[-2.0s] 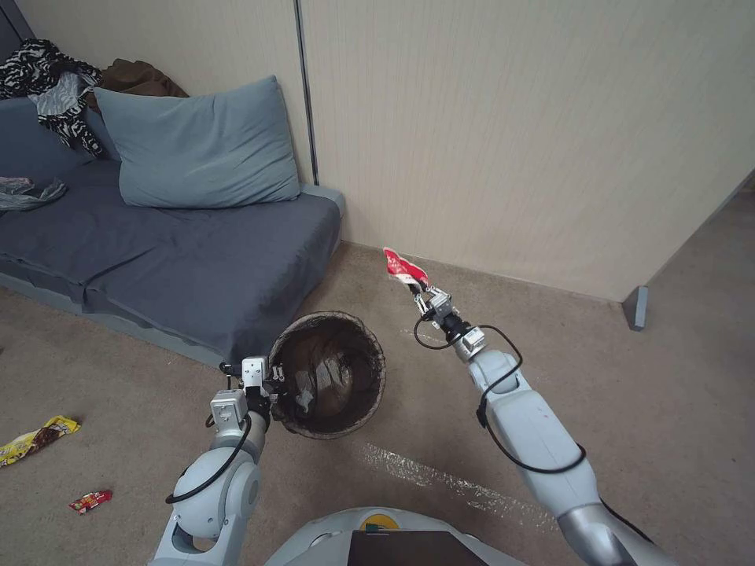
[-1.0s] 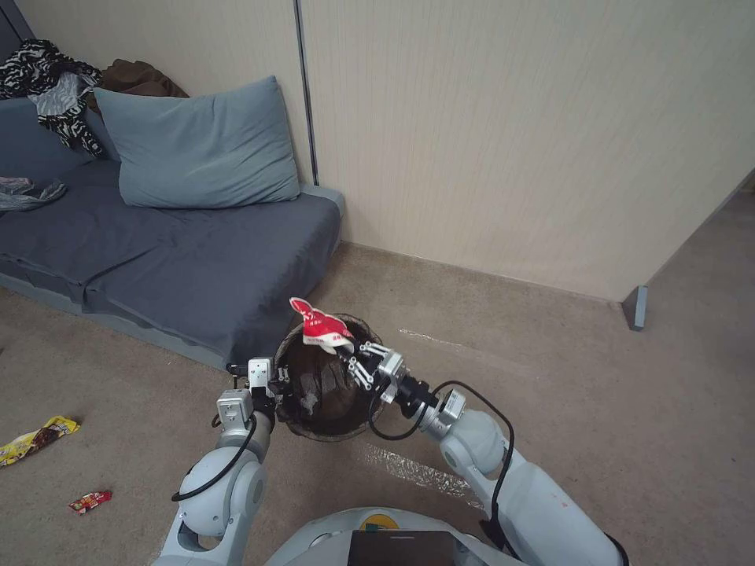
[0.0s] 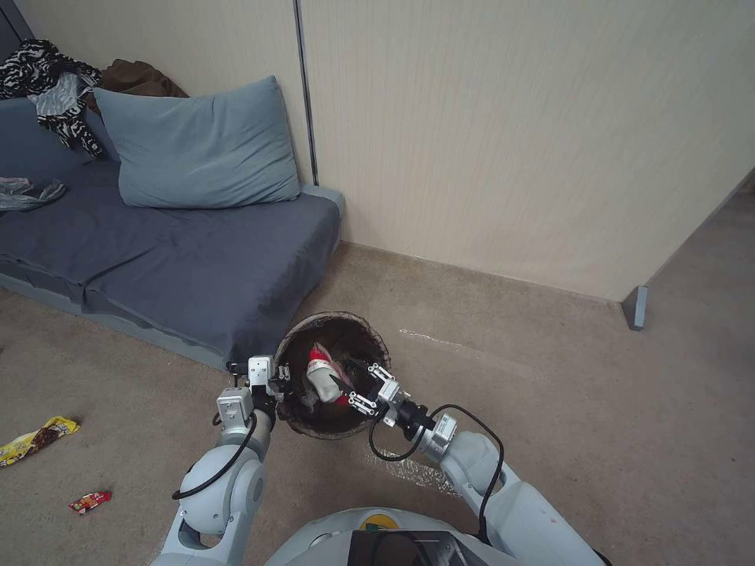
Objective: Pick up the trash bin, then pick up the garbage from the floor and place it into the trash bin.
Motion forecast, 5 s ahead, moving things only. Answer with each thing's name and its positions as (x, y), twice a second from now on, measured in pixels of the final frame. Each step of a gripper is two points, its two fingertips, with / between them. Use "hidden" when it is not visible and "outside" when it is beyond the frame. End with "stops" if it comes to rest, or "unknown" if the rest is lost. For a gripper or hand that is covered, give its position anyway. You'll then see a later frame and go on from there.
dark round trash bin: (333, 375) (333, 377) (333, 383) (326, 388) (329, 396) (328, 400) (326, 404) stops
crushed red paper cup: (324, 375) (327, 394) (326, 401) (321, 400) (326, 407) (324, 410) (323, 414) (321, 417) stops
small red candy wrapper: (91, 501) (91, 501) (91, 501) (91, 501) (91, 501) (115, 478) (139, 454) (181, 417) (242, 378) hidden hidden
yellow and brown snack wrapper: (35, 441) (35, 441) (35, 441) (35, 441) (35, 441) (66, 417) (96, 393) (149, 356) (223, 317) (294, 296) (350, 288)
robot's left gripper: (288, 352)/(289, 352) (288, 352)/(289, 352) (288, 358)/(289, 358) (280, 360)/(281, 360) (283, 365)/(284, 365) (283, 368)/(284, 368) (282, 373)/(283, 373) stops
robot's right gripper: (342, 362)/(331, 377) (354, 353)/(326, 393) (356, 340)/(325, 386) (475, 280)/(421, 294) (505, 317)/(453, 320) (498, 317)/(447, 320) (498, 316)/(448, 319) (496, 316)/(446, 319) (495, 315)/(443, 320) (492, 312)/(440, 318) (490, 311)/(438, 317)

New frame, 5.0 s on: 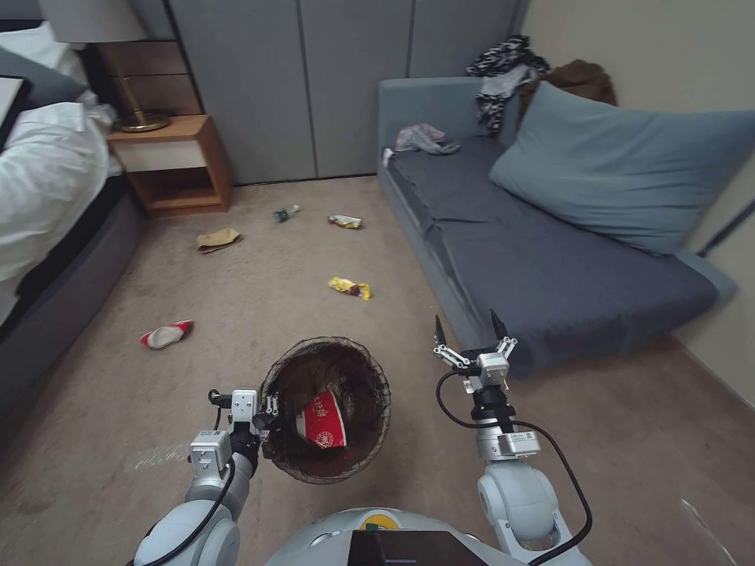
dark round trash bin: (326, 410) (327, 407) (329, 404) (329, 401) (329, 392) (333, 383) stops
crushed red paper cup: (321, 421) (322, 417) (324, 412) (324, 408) (325, 400) (330, 391) stops
small red candy wrapper: hidden hidden (455, 358) (455, 358) (455, 358) (455, 358) (455, 358) (455, 361) (460, 383) (464, 394) (466, 400)
yellow and brown snack wrapper: (350, 288) (401, 294) (451, 300) (471, 303) (471, 303) (471, 303) (471, 303) (472, 305) (477, 321) (480, 329) (481, 334)
robot's left gripper: (279, 378)/(280, 378) (280, 379)/(281, 379) (281, 375)/(282, 375) (284, 369)/(285, 369) (283, 362)/(285, 362) (287, 351)/(288, 351) stops
robot's right gripper: (490, 311)/(438, 317) (489, 311)/(438, 317) (489, 312)/(437, 318) (503, 313)/(450, 317) (518, 325)/(464, 325) (527, 330)/(472, 328) (533, 337)/(477, 335) (534, 336)/(478, 334) (532, 335)/(477, 332) (532, 333)/(476, 332) (523, 329)/(469, 332)

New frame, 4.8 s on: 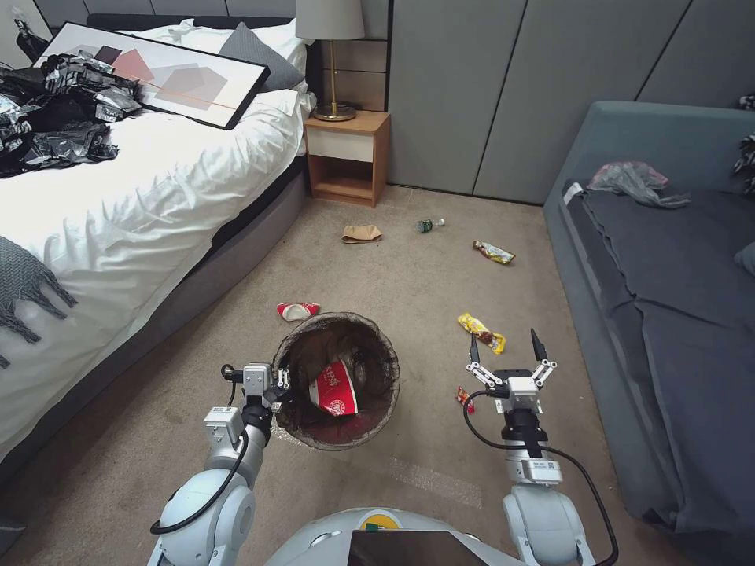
small red candy wrapper: (466, 400) (466, 400) (466, 400) (466, 400) (466, 400) (466, 400) (466, 400) (466, 399) (466, 399) (464, 379) (460, 347)
robot's right gripper: (529, 330)/(473, 333) (506, 344)/(458, 349) (484, 363)/(445, 369) (485, 384)/(450, 391) (491, 396)/(456, 401) (486, 389)/(451, 394) (483, 389)/(449, 394) (483, 394)/(451, 399) (475, 394)/(458, 398) (465, 401)/(465, 401) (471, 402)/(471, 402)

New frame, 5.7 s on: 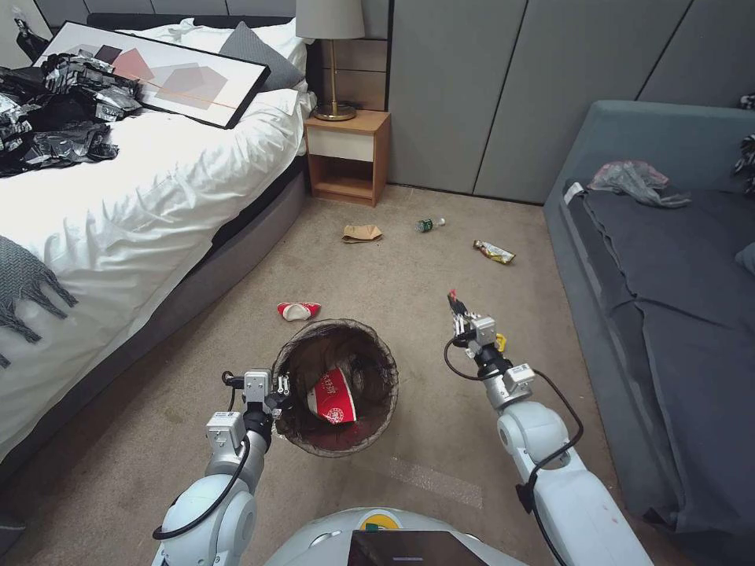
small red candy wrapper: (455, 302) (406, 327) (356, 351) hidden hidden (365, 388) stops
robot's right gripper: (450, 295)/(450, 295) (373, 312)/(373, 312) (349, 353)/(349, 353) (353, 354)/(344, 365) (367, 345)/(341, 376) (418, 283)/(373, 312) (506, 279)/(452, 292) (532, 334)/(483, 332) (526, 341)/(479, 339) (530, 335)/(481, 333) (532, 334)/(483, 333)

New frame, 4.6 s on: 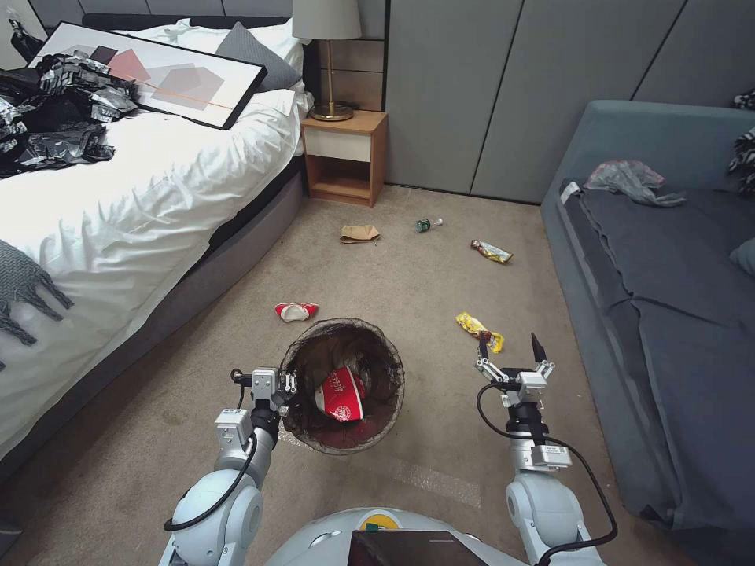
yellow and brown snack wrapper: (479, 333) (469, 328) (469, 329) (471, 338) (478, 361) (485, 388) (491, 406) stops
robot's right gripper: (530, 335)/(482, 333) (532, 335)/(482, 333) (528, 332)/(478, 332) (527, 334)/(477, 333) (527, 334)/(478, 333) (526, 335)/(477, 334) (525, 335)/(477, 335) (535, 323)/(485, 325) (510, 349)/(474, 363) (507, 381)/(478, 401) (504, 380)/(477, 400)

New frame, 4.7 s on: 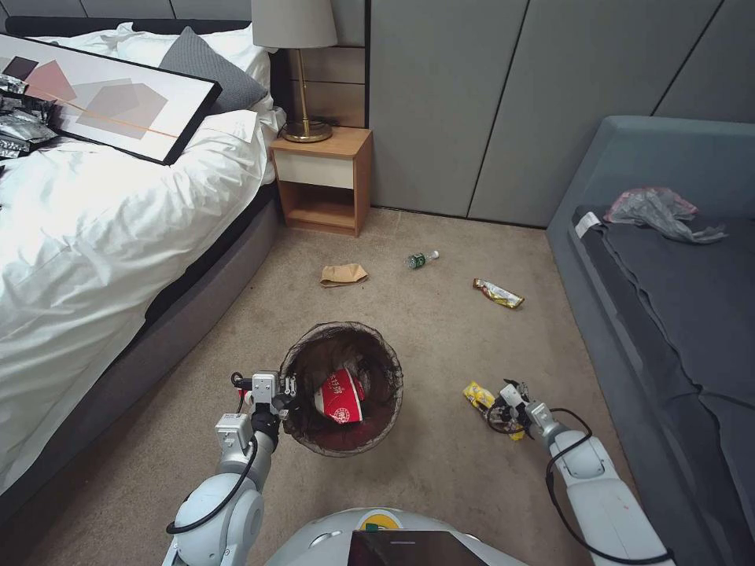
yellow and brown snack wrapper: (494, 410) (493, 410) (492, 411) (494, 411) (495, 410) (475, 368) (454, 325) (398, 316) (354, 347) (340, 371) (337, 385)
robot's right gripper: (506, 381)/(477, 401) (504, 378)/(477, 398) (492, 393)/(467, 410) (486, 404)/(472, 413) (484, 405)/(481, 407) (484, 400)/(484, 400) (457, 325)/(457, 325) (380, 301)/(380, 301) (327, 353)/(327, 353) (328, 365)/(326, 367) (340, 356)/(322, 383)

